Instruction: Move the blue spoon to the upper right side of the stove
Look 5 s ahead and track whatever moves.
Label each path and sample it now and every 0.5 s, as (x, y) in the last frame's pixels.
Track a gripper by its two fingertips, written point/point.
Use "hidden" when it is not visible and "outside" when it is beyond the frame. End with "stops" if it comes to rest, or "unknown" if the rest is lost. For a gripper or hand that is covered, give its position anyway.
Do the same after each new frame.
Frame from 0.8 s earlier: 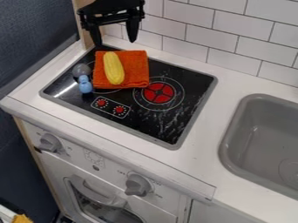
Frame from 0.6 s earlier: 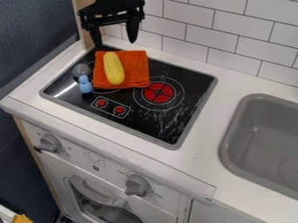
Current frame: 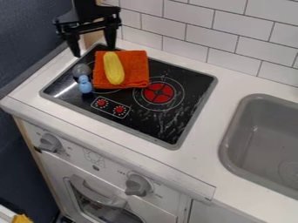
blue and gray spoon: (83, 78) (82, 78) (79, 79) (77, 80) (72, 77) (72, 67) (97, 48) (158, 61) (182, 79) (190, 86) (189, 85)
black robot gripper: (78, 57)/(112, 50) (68, 67)/(100, 61) (68, 75)/(94, 71) (68, 83)/(88, 80) (66, 86)/(82, 83) (66, 76)/(82, 74) (92, 58)/(108, 55) (150, 69)/(166, 68) (174, 86)/(190, 87) (179, 92)/(203, 95) (172, 84)/(206, 88)

